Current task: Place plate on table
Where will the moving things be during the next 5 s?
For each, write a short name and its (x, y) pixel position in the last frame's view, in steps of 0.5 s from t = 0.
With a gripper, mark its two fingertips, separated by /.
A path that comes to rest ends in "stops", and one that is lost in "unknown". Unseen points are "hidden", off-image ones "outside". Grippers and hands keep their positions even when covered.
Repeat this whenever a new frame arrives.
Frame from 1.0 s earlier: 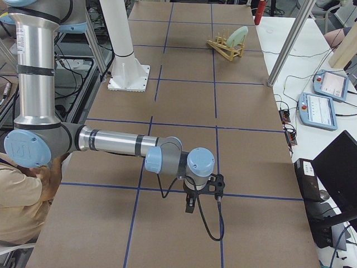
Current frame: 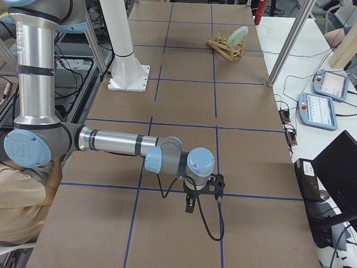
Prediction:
pale green plate: (237, 37) (237, 37) (237, 37) (237, 37) (237, 37) (237, 37) (238, 37) (239, 34) (239, 25) (226, 32) (208, 45)
right gripper: outside outside outside (234, 15)/(241, 11) (237, 24)/(244, 19) (239, 27)/(245, 23) (241, 29)/(246, 26) (243, 25)/(245, 24) (244, 15)/(245, 14) (232, 26)/(233, 24) (215, 43)/(216, 42)

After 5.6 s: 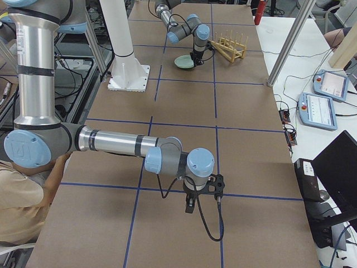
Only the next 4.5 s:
right gripper: (195, 66)/(195, 64) (207, 55)/(203, 51) (219, 45)/(211, 39) outside outside outside outside outside outside outside

